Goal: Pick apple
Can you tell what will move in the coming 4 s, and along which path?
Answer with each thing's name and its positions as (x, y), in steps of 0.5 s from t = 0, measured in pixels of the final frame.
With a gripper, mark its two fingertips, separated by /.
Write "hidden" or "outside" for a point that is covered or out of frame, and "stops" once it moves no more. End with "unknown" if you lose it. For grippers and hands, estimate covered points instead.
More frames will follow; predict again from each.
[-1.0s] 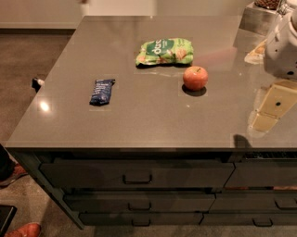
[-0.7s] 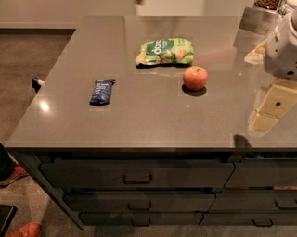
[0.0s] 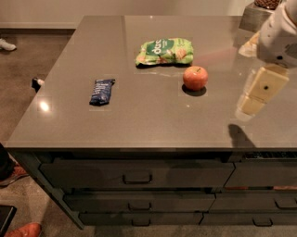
red apple: (195, 78) (195, 78) (195, 78) (195, 78) (195, 78) (195, 78) (195, 77) (195, 77) (188, 65)
robot gripper: (241, 118)/(240, 52) (226, 104)/(241, 50) (210, 90)/(242, 49) (201, 88)/(234, 50) (192, 86)/(225, 52) (186, 84)/(217, 55) (186, 84)/(208, 61) (186, 83)/(198, 67) (179, 70)/(189, 57)

